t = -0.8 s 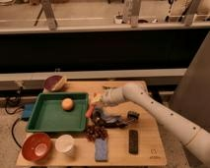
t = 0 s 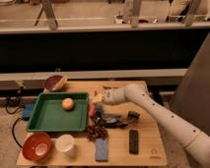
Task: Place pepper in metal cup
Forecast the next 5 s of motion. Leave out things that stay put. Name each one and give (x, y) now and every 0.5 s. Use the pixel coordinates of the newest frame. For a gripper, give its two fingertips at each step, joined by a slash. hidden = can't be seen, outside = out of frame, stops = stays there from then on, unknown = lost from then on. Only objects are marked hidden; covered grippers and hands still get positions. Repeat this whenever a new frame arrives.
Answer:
red pepper: (93, 105) (92, 105) (92, 106) (91, 106) (91, 106) (91, 106) (92, 107) (92, 108) (92, 109) (92, 111) (93, 114)
robot's right gripper: (94, 102)/(93, 102) (93, 101)/(92, 101) (92, 102)/(92, 103) (91, 102)/(90, 102) (92, 102)/(90, 104) (92, 103)/(91, 104) (94, 101)/(93, 103) (92, 103)/(92, 104) (91, 103)/(91, 107) (93, 101)/(92, 112) (95, 100)/(94, 113)

